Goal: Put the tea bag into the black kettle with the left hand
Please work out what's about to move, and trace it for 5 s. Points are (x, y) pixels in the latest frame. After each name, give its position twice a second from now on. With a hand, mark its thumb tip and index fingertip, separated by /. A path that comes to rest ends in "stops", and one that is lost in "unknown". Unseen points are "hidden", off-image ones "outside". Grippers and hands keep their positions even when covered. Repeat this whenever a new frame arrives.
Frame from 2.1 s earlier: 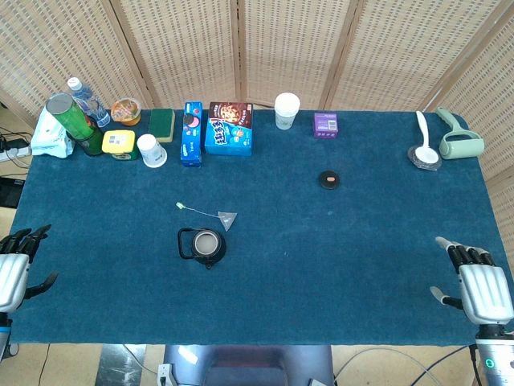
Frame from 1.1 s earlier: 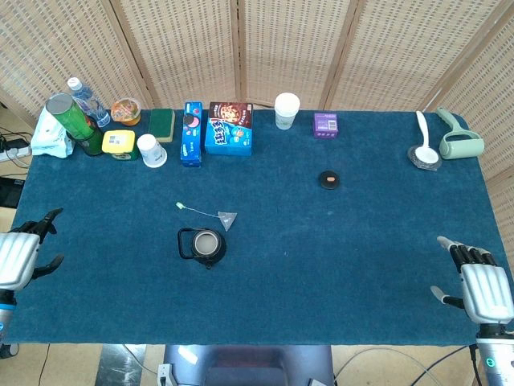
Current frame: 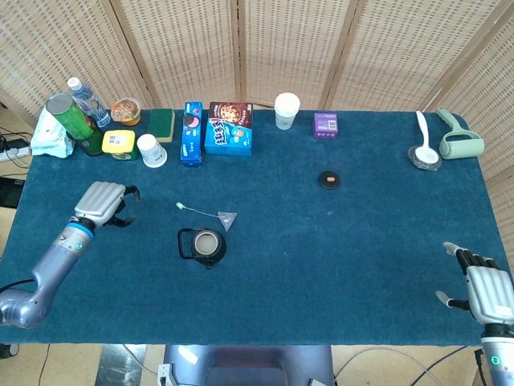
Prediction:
pyramid tea bag: (226, 220) (226, 220) (226, 220) (226, 220) (226, 220) (226, 220) (226, 220) (226, 220) (224, 220) (213, 215) (197, 211)
left robot hand: (134, 217)/(139, 200) (156, 211)/(159, 198) (168, 211)/(172, 198) (178, 211)/(181, 200) (179, 211)/(182, 203) (179, 211)/(182, 204) (177, 212)/(180, 206) (174, 213)/(177, 208) (173, 206)/(176, 201) (181, 193)/(183, 187) (186, 195)/(188, 189)
right robot hand: (437, 292)/(444, 243) (441, 293)/(450, 246) (448, 294)/(458, 247) (453, 295)/(465, 248) (456, 296)/(470, 249) (460, 298)/(475, 251) (460, 298)/(476, 251) (460, 298)/(476, 251) (458, 298)/(472, 252) stops

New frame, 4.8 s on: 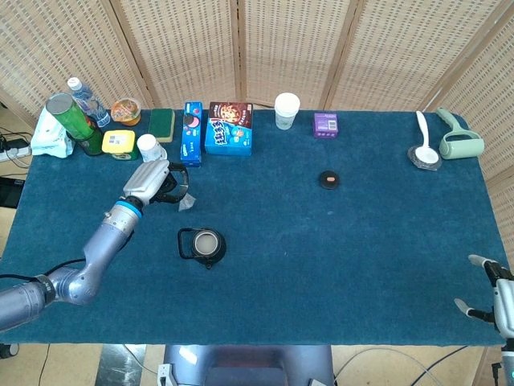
pyramid tea bag: (186, 202) (214, 226) (204, 224) (199, 241) (208, 242) (206, 242) (206, 242) hidden hidden hidden (206, 242)
left robot hand: (183, 194)/(186, 187) (189, 197)/(192, 191) (188, 216)/(191, 211) (191, 224)/(194, 218) (190, 229)/(194, 223) (192, 237)/(195, 231) (199, 247)/(204, 239) (216, 261)/(230, 247) (225, 265)/(247, 248) (219, 258)/(244, 246) (203, 254)/(225, 244)
right robot hand: (455, 299)/(469, 257) (457, 298)/(472, 255) (458, 298)/(473, 255) (460, 299)/(476, 256) (462, 300)/(478, 257) (462, 300)/(478, 258) (464, 303)/(481, 260) (469, 305)/(487, 262) (471, 306)/(490, 264) (469, 305)/(487, 264) (465, 305)/(482, 263)

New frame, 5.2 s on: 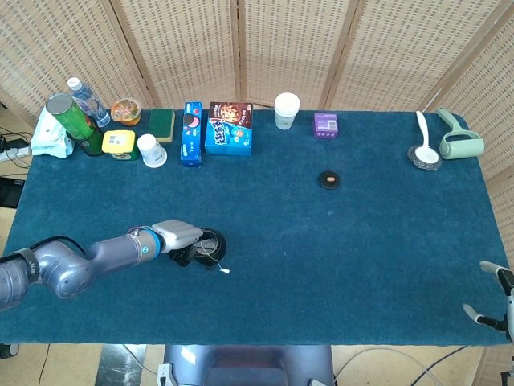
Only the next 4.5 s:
left robot hand: (195, 252)/(215, 241) (183, 249)/(201, 238) (191, 249)/(206, 239) (193, 253)/(206, 243) (195, 250)/(211, 240) (195, 253)/(208, 244) (194, 251)/(208, 242) (196, 251)/(210, 242) (188, 248)/(210, 229) (154, 231)/(175, 198)
right robot hand: (463, 305)/(480, 263) (464, 306)/(482, 265) (467, 306)/(484, 265) (471, 308)/(490, 267) (471, 309)/(491, 268) (474, 310)/(494, 269) (475, 311)/(495, 271) (476, 312)/(497, 271) (474, 308)/(493, 267) (462, 297)/(478, 254)

